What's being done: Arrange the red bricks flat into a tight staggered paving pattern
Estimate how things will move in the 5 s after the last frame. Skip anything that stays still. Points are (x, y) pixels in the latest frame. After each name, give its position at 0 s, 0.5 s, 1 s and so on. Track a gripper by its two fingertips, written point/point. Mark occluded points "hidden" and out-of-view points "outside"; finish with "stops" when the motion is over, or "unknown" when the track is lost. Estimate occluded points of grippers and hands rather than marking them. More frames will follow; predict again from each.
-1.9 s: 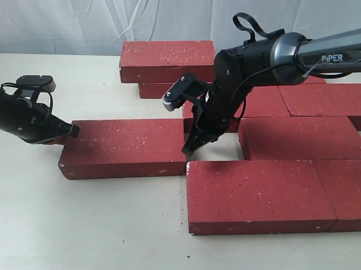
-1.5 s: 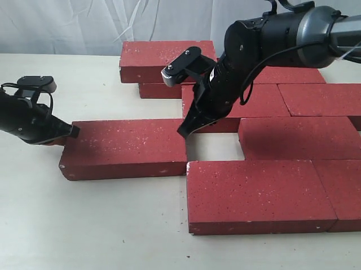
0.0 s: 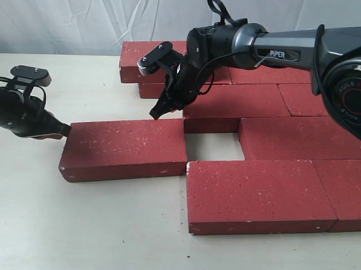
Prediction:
red brick: (125, 150) (125, 150) (125, 150) (126, 149) (127, 148) (128, 148) (129, 147) (137, 148) (141, 148) (162, 148) (181, 147)
robot's left gripper: (63, 135)/(63, 135) (66, 137)/(66, 137) (66, 136)/(67, 136) (66, 144)/(67, 144) (77, 148)/(77, 148) (78, 145)/(78, 145) (78, 145)/(78, 145) (82, 148)/(82, 148) (85, 147)/(85, 147) (103, 146)/(104, 146) (127, 149)/(127, 149)
robot's right gripper: (169, 109)/(169, 109) (172, 117)/(172, 117) (173, 118)/(173, 118) (194, 114)/(194, 114) (215, 123)/(215, 123) (194, 147)/(194, 147) (169, 172)/(169, 172) (168, 173)/(168, 173) (210, 131)/(210, 131) (226, 120)/(226, 120) (225, 120)/(225, 120)

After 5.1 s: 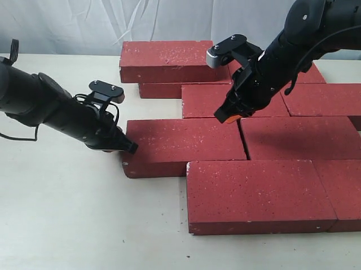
robot's left gripper: (128, 149)/(128, 149) (134, 146)/(134, 146) (135, 148)/(136, 148) (126, 140)/(127, 140) (129, 144)/(129, 144) (131, 145)/(131, 145) (117, 144)/(117, 144) (96, 65)/(97, 65) (75, 8)/(75, 8) (91, 54)/(91, 54) (112, 65)/(112, 65)
robot's right gripper: (225, 119)/(225, 119) (224, 118)/(224, 118) (223, 118)/(223, 118) (224, 116)/(224, 116) (224, 116)/(224, 116) (224, 119)/(224, 119) (223, 118)/(223, 118) (212, 60)/(212, 60) (237, 11)/(237, 11) (242, 43)/(242, 43) (223, 56)/(223, 56)

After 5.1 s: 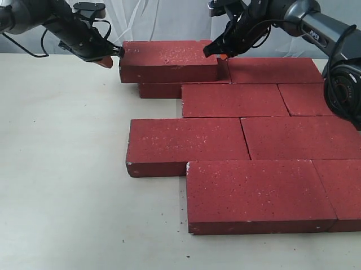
red brick: (168, 61) (169, 61) (166, 54) (155, 47) (129, 63) (91, 87) (61, 109) (65, 119) stops
robot's left gripper: (113, 65)/(113, 65) (120, 64)/(120, 64) (120, 62)/(120, 62) (108, 49)/(108, 49) (77, 59)/(77, 59) (12, 93)/(12, 93) (5, 111)/(5, 111) outside outside outside outside
robot's right gripper: (222, 57)/(222, 57) (217, 61)/(217, 61) (215, 57)/(215, 57) (210, 44)/(210, 44) (190, 50)/(190, 50) (129, 78)/(129, 78) (121, 113)/(121, 113) (145, 106)/(145, 106) (123, 81)/(123, 81) (205, 89)/(205, 89) (207, 95)/(207, 95)

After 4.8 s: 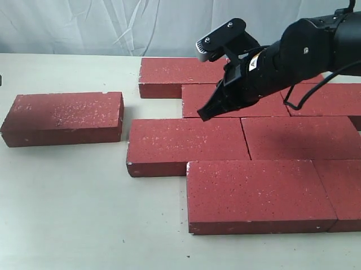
red brick: (65, 119) (65, 119) (65, 119) (66, 119) (70, 118) (73, 117) (75, 116) stops
robot's left gripper: outside outside (4, 114)/(4, 114) (11, 115)/(12, 115) (20, 112)/(20, 112) (21, 109)/(21, 109) (30, 100)/(31, 100) (22, 104)/(22, 104) (20, 104)/(21, 104) (7, 99)/(7, 99) (15, 110)/(15, 110)
robot's right gripper: (216, 101)/(216, 101) (207, 105)/(207, 105) (206, 105)/(206, 105) (206, 104)/(206, 104) (178, 109)/(178, 109) (106, 110)/(106, 110) (106, 130)/(106, 130) (105, 129)/(105, 129) (105, 130)/(105, 130) (116, 96)/(116, 96) (146, 94)/(146, 94)

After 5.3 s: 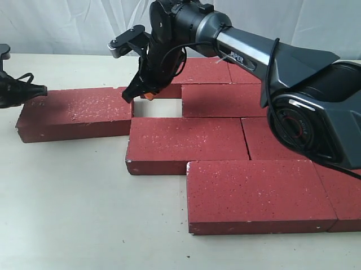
red brick: (77, 114) (79, 111) (79, 111) (78, 112) (84, 110) (89, 110) (95, 110) (109, 110) (125, 109) (130, 109) (130, 109)
robot's left gripper: (26, 101)/(26, 101) (34, 92)/(34, 92) (30, 88)/(30, 88) (25, 95)/(25, 95) (38, 95)/(38, 95) (39, 94)/(39, 94) (52, 94)/(52, 94) (63, 96)/(63, 96) (82, 97)/(82, 97) (86, 96)/(86, 96) (74, 94)/(75, 94)
robot's right gripper: (147, 97)/(147, 97) (147, 98)/(147, 98) (136, 111)/(136, 111) (105, 129)/(105, 129) (105, 125)/(105, 125) (120, 105)/(120, 105) (153, 98)/(153, 98) (182, 103)/(182, 103) (206, 112)/(206, 112) (206, 116)/(206, 116) (205, 117)/(205, 117)

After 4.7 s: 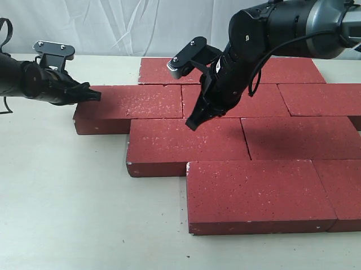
robot's left gripper: (82, 96)/(82, 96) (74, 99)/(74, 99) (84, 100)/(84, 100) (83, 100)/(83, 100) (69, 93)/(69, 93) (72, 64)/(72, 64) (34, 73)/(34, 73) (8, 47)/(8, 47) outside outside outside
robot's right gripper: (206, 116)/(206, 116) (205, 120)/(205, 120) (202, 114)/(202, 114) (202, 114)/(202, 114) (201, 113)/(201, 113) (203, 100)/(203, 100) (286, 94)/(286, 94) (348, 79)/(348, 79) outside outside outside

